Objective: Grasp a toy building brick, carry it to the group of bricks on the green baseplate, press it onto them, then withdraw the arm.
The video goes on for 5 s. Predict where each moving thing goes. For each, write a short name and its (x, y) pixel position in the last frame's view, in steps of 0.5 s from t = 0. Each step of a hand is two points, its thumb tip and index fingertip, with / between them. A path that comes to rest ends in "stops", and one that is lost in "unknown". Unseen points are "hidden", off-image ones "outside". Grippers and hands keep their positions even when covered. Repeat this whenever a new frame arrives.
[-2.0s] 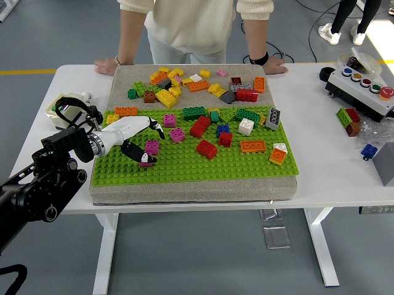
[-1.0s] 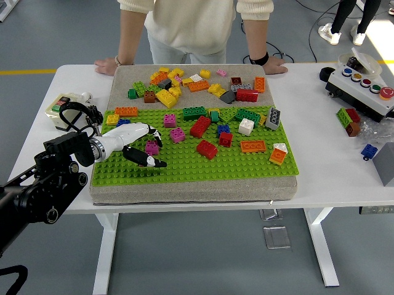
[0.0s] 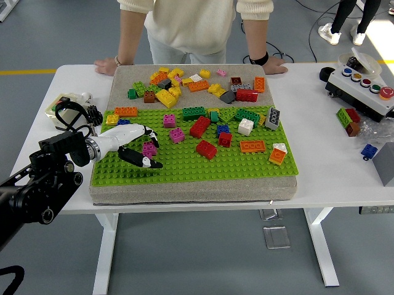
pink square brick: (150, 148) (148, 147) (149, 148) (149, 148) (149, 148) (148, 144) (144, 141) stops
white and black robot hand: (162, 166)/(158, 147) (161, 165)/(157, 147) (164, 162)/(158, 143) (157, 140)/(150, 119) (143, 124)/(137, 96) (134, 121)/(130, 88) (134, 123)/(131, 91) (132, 126)/(132, 95) (139, 133)/(147, 107) (148, 142)/(155, 119) (147, 144)/(154, 122)
human hand on the left: (115, 74)/(97, 71) (115, 74)/(97, 71) (114, 71)/(97, 72) (151, 88)/(139, 100) (168, 115)/(157, 134) (167, 123)/(157, 145) (163, 115)/(153, 135) (159, 84)/(153, 99) (122, 65)/(111, 70) (121, 63)/(113, 64) (119, 68)/(108, 69)

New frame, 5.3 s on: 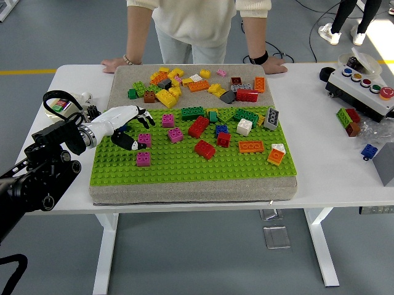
pink square brick: (144, 141) (144, 141) (144, 141) (144, 141) (144, 141) (144, 140) (145, 137) (143, 133) (141, 134) (141, 138) (142, 141)
white and black robot hand: (146, 146)/(154, 125) (143, 147)/(151, 126) (143, 147)/(150, 127) (144, 147)/(151, 128) (145, 147)/(151, 129) (145, 147)/(151, 130) (146, 143)/(151, 129) (144, 138)/(149, 125) (142, 140)/(147, 127) (142, 144)/(147, 131) (144, 147)/(149, 134)

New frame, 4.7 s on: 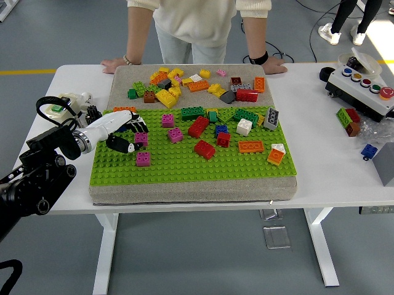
pink square brick: (141, 140) (143, 142) (142, 144) (141, 145) (142, 146) (143, 147) stops
white and black robot hand: (142, 145)/(148, 132) (144, 148)/(149, 135) (143, 150)/(149, 137) (142, 150)/(148, 137) (144, 151)/(149, 138) stops

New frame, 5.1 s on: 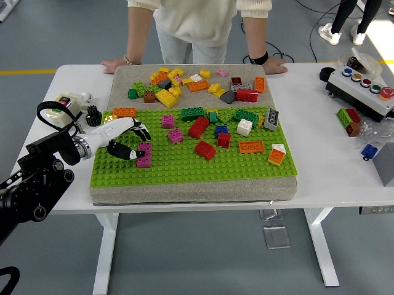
white and black robot hand: (145, 153)/(150, 140) (148, 147)/(151, 128) (154, 154)/(148, 138) (155, 156)/(147, 142) (154, 158)/(146, 144) (153, 162)/(147, 148) (151, 163)/(145, 149) (153, 155)/(147, 141) (165, 140)/(159, 121) (165, 147)/(171, 115) (166, 148)/(173, 115)
human hand on the right: (266, 73)/(287, 70) (266, 73)/(287, 70) (266, 73)/(287, 70) (266, 73)/(287, 70) (266, 73)/(287, 70) (266, 73)/(287, 70) (266, 73)/(287, 70) (266, 73)/(287, 70) (266, 73)/(287, 70) (266, 73)/(287, 70) (225, 84)/(235, 92)

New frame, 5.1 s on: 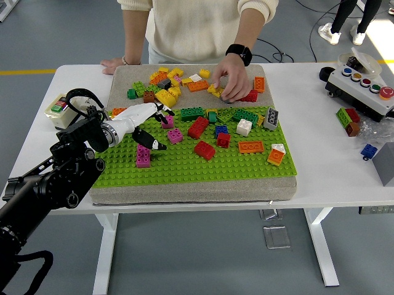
pink square brick: (175, 136) (175, 136) (167, 137) stops
white and black robot hand: (166, 147)/(174, 115) (163, 143)/(169, 110) (163, 145)/(168, 112) (164, 145)/(168, 112) (167, 147)/(170, 117) (167, 149)/(170, 124) (167, 147)/(169, 124) (166, 146)/(169, 124) stops
human hand on the right: (215, 87)/(222, 98) (174, 128)/(177, 140) (194, 100)/(200, 106) (242, 67)/(258, 70) (262, 69)/(281, 63) stops

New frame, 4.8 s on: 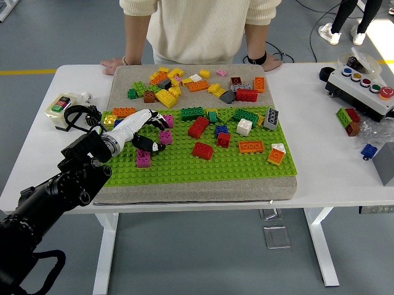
pink square brick: (166, 138) (166, 138) (166, 138) (166, 139) (167, 136) (170, 131) (166, 134) (163, 143) (160, 147) (158, 152) (157, 152)
white and black robot hand: (165, 147)/(169, 128) (167, 143)/(169, 125) (167, 145)/(169, 127) (167, 145)/(170, 129) (168, 142)/(171, 128) (171, 137)/(174, 123) (167, 140)/(170, 127) (163, 149)/(167, 135) (161, 154)/(164, 140) (158, 159)/(162, 145) (158, 159)/(161, 146)

